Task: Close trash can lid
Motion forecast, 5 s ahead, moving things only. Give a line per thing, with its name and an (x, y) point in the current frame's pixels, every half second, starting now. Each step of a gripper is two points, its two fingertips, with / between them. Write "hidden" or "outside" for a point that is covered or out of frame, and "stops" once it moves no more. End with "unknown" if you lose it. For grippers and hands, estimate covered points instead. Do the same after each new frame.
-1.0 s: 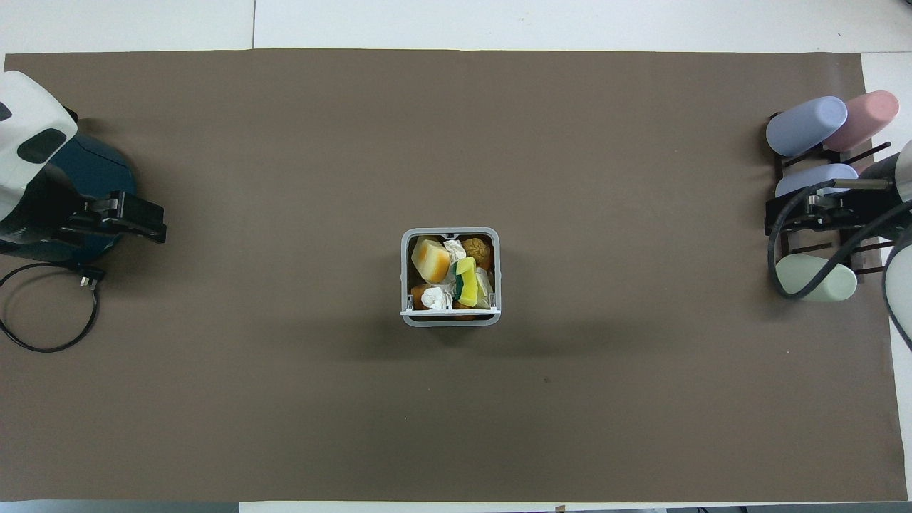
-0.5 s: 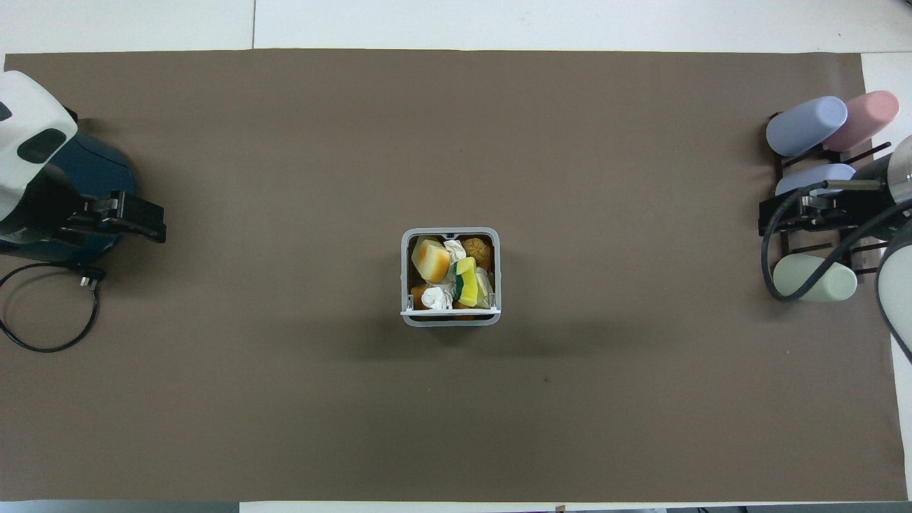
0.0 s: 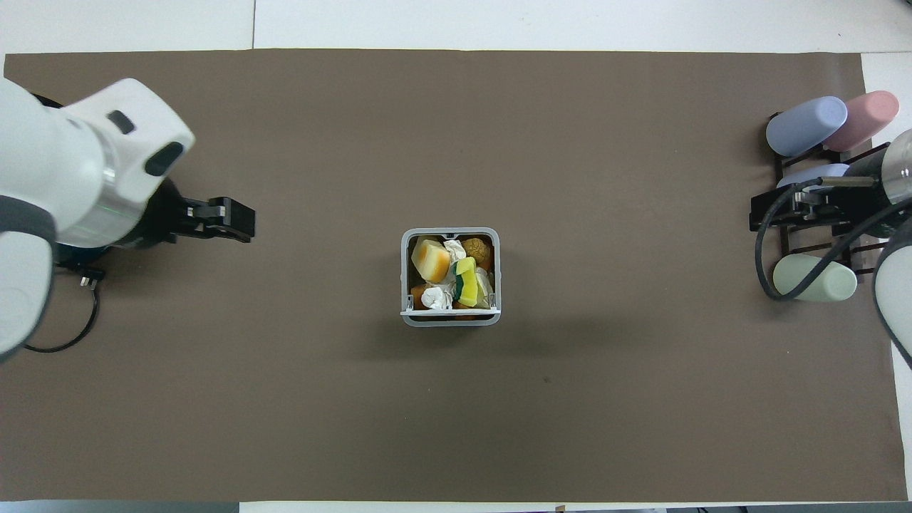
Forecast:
white trash can lid: (450, 315) (450, 315) (450, 315) (450, 310) (450, 293) (450, 284) (450, 279) stops
robot's left gripper: (247, 231)/(176, 233) (390, 333)/(386, 332) (433, 340)/(432, 340) (441, 312)/(440, 312) (425, 274)/(425, 274) (437, 257)/(436, 257) (441, 249)/(441, 249) (441, 241)/(440, 241) (441, 240)/(441, 240) (442, 240)/(441, 240) (419, 226)/(418, 226)

